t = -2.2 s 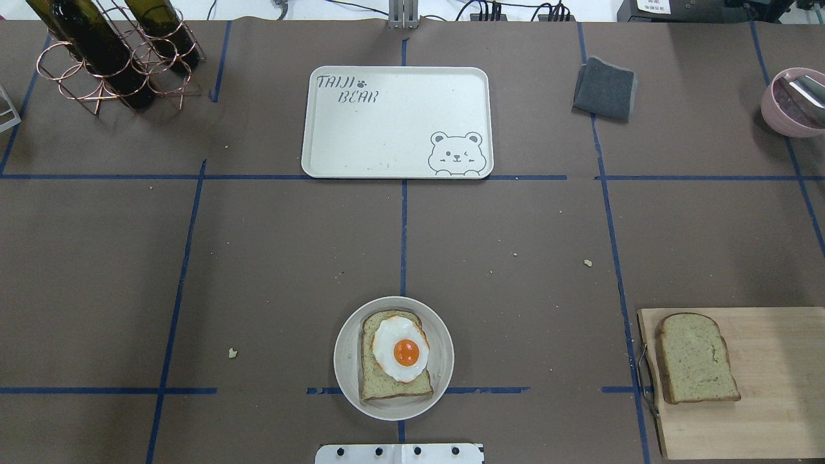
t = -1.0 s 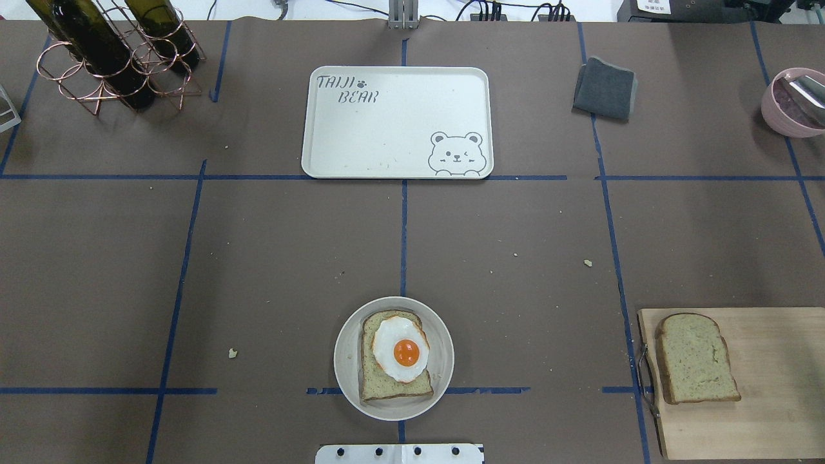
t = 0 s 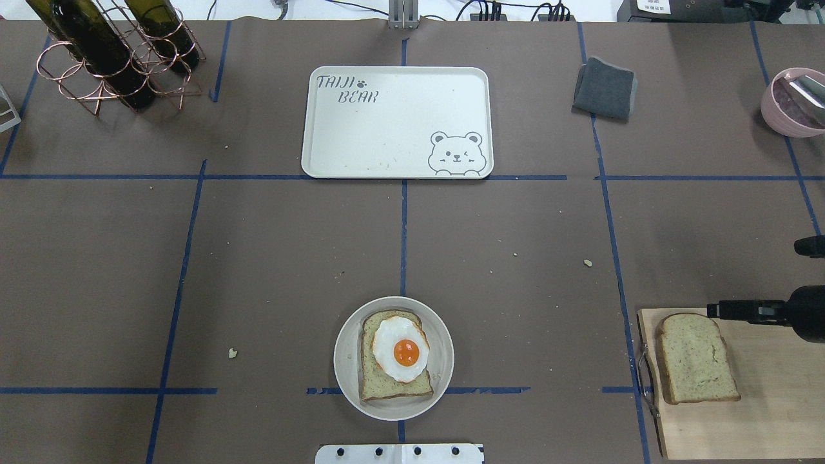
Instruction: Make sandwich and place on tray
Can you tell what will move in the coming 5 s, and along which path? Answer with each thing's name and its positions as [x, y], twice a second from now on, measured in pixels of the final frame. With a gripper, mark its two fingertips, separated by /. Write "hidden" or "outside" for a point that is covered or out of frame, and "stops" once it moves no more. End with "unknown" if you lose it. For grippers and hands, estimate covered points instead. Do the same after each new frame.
plain bread slice: [696, 358] [696, 358] [696, 358] [696, 358] [695, 358] [686, 357] [624, 342] [541, 325] [424, 336] [396, 344] [392, 347]
robot's right gripper: [710, 310]/[752, 314] [703, 332]/[736, 335] [709, 340]/[739, 342] [708, 344]/[733, 346] [709, 347]/[725, 348] [709, 345]/[711, 345] [677, 338]/[679, 339] [571, 311]/[573, 312] [451, 322]/[453, 322] [420, 333]/[422, 333] [417, 337]/[428, 338]

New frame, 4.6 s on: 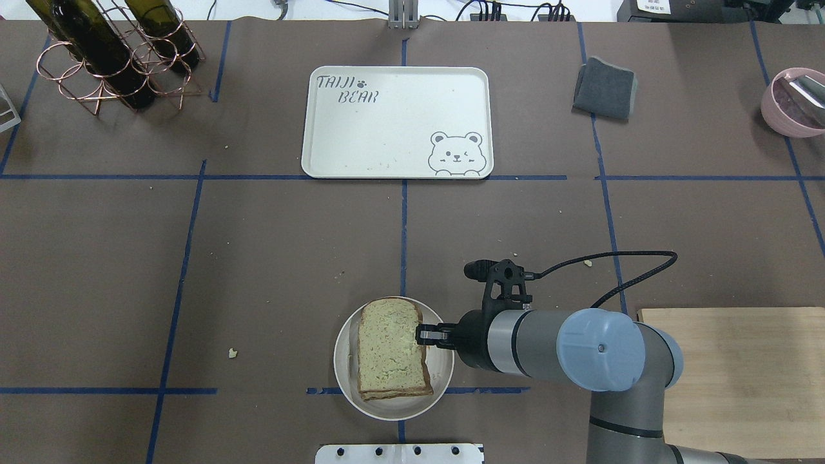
robot's left gripper: outside outside outside outside outside [54, 153]/[81, 182] [201, 254]/[241, 262] [282, 326]/[319, 325] [323, 338]/[350, 336] [329, 346]/[349, 345] [340, 353]/[342, 352]
robot's right gripper: [419, 334]/[421, 334] [417, 335]/[433, 335] [452, 293]/[499, 294] [558, 222]/[610, 215] [739, 202]/[790, 185] outside outside outside stops

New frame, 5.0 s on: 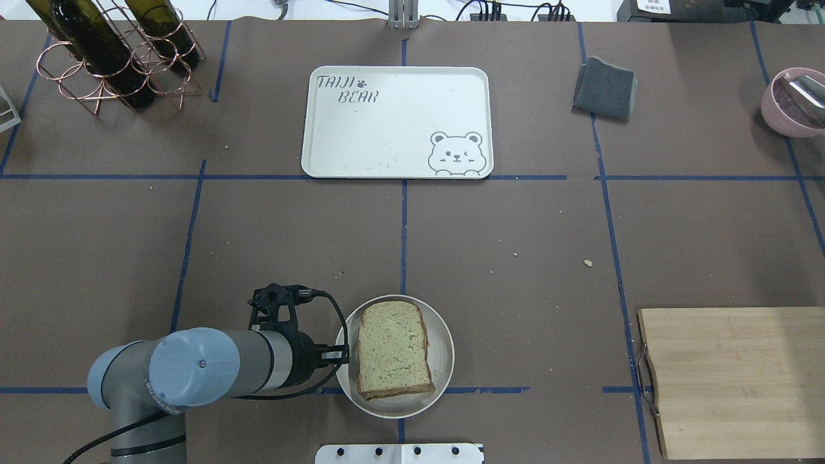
plain bread slice: [393, 347] [399, 334] [398, 230] [401, 123] [393, 113] [387, 111] stops
round white plate: [394, 357] [400, 343] [400, 237] [400, 130] [397, 122] stops
bread slice with egg topping: [396, 354] [400, 342] [400, 236] [401, 130] [398, 122] stops
robot's left gripper: [340, 353]/[342, 352] [345, 345]/[347, 345] [346, 230]/[348, 230] [352, 119]/[354, 119] [349, 107]/[352, 108] [305, 98]/[343, 105] [182, 95]/[227, 115] outside/[3, 159] outside outside outside

